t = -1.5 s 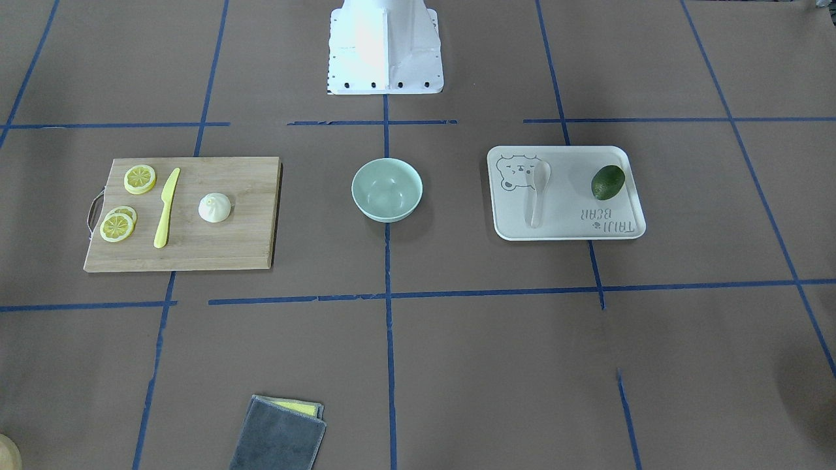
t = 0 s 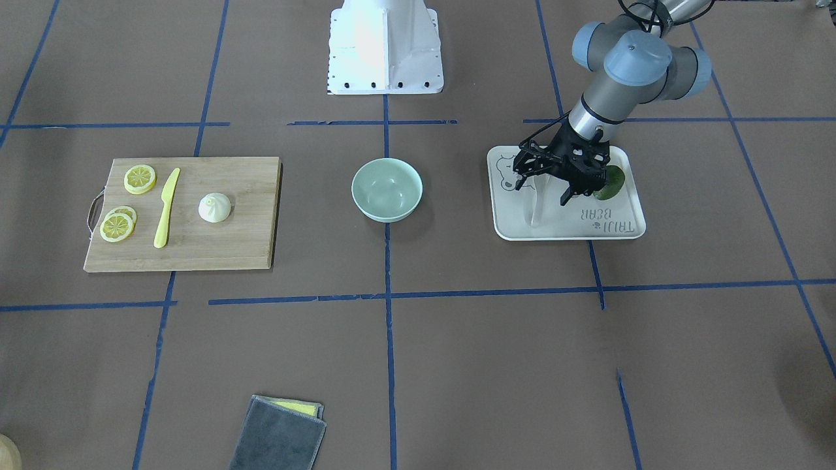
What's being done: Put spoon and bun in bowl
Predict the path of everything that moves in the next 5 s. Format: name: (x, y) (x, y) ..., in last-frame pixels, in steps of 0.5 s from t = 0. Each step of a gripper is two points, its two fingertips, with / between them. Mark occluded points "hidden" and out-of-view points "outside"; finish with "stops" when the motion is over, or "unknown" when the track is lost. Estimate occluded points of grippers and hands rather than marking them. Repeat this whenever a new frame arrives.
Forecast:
white spoon: (538, 191) (538, 191) (538, 191) (524, 190) (472, 185) (430, 187) (408, 198) (389, 208) stops
robot's left gripper: (560, 202)/(519, 187) (557, 209)/(517, 198) (555, 212)/(521, 203) (543, 210)/(531, 207) (506, 198)/(498, 197) (414, 194)/(406, 193) (388, 200)/(379, 199) (401, 209)/(374, 204) (456, 218)/(420, 208) (549, 208)/(511, 198) (566, 201)/(524, 189)
robot's right gripper: outside outside outside outside outside outside outside outside (3, 152)/outside (145, 177)/(101, 189) (220, 192)/(175, 200)

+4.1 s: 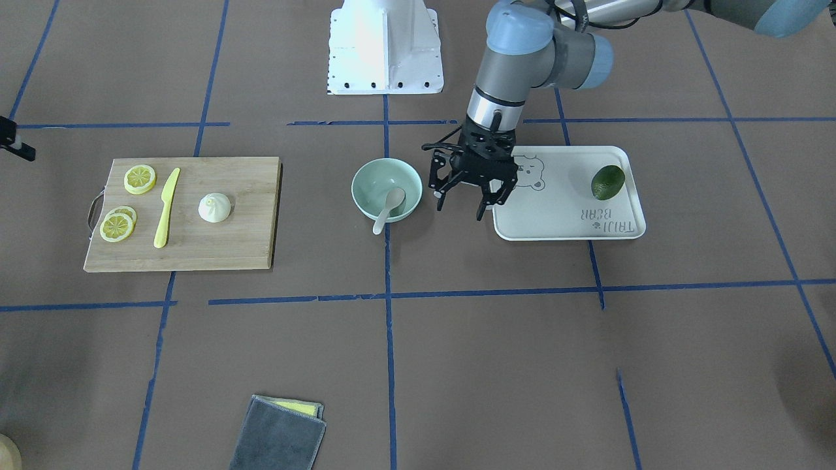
white round bun: (214, 208) (214, 208) (214, 208) (214, 208) (214, 208) (233, 205) (285, 198) (338, 191) (376, 186) (389, 183) (396, 181)
robot's left gripper: (475, 218)/(438, 208) (557, 205)/(519, 195) (566, 200)/(524, 188) (567, 197)/(522, 185) (568, 195)/(521, 182) (569, 192)/(522, 179) (599, 166)/(549, 151) (607, 155)/(557, 140) (603, 154)/(553, 139) (604, 156)/(554, 141) (618, 164)/(568, 150)
robot's right gripper: (32, 157)/outside (167, 179)/(123, 190) (226, 195)/(181, 202) (234, 205)/(188, 209) (234, 207)/(194, 210) (231, 206)/(219, 207) (316, 183)/(305, 184) (382, 179)/(371, 178) (392, 191)/(368, 188) (398, 188)/(367, 184) (321, 171)/(282, 166)

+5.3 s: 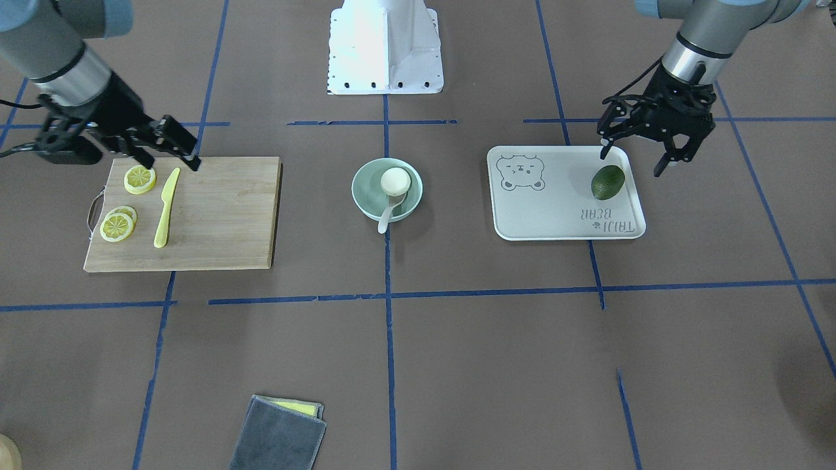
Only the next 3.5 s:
robot's left gripper: (652, 173)/(602, 157) (760, 189)/(707, 168) outside/(805, 154) outside/(811, 138) outside/(809, 135) outside/(809, 136) outside/(809, 138) outside/(813, 147)
robot's right gripper: (201, 170)/(158, 168) (4, 172)/outside outside outside outside outside outside outside

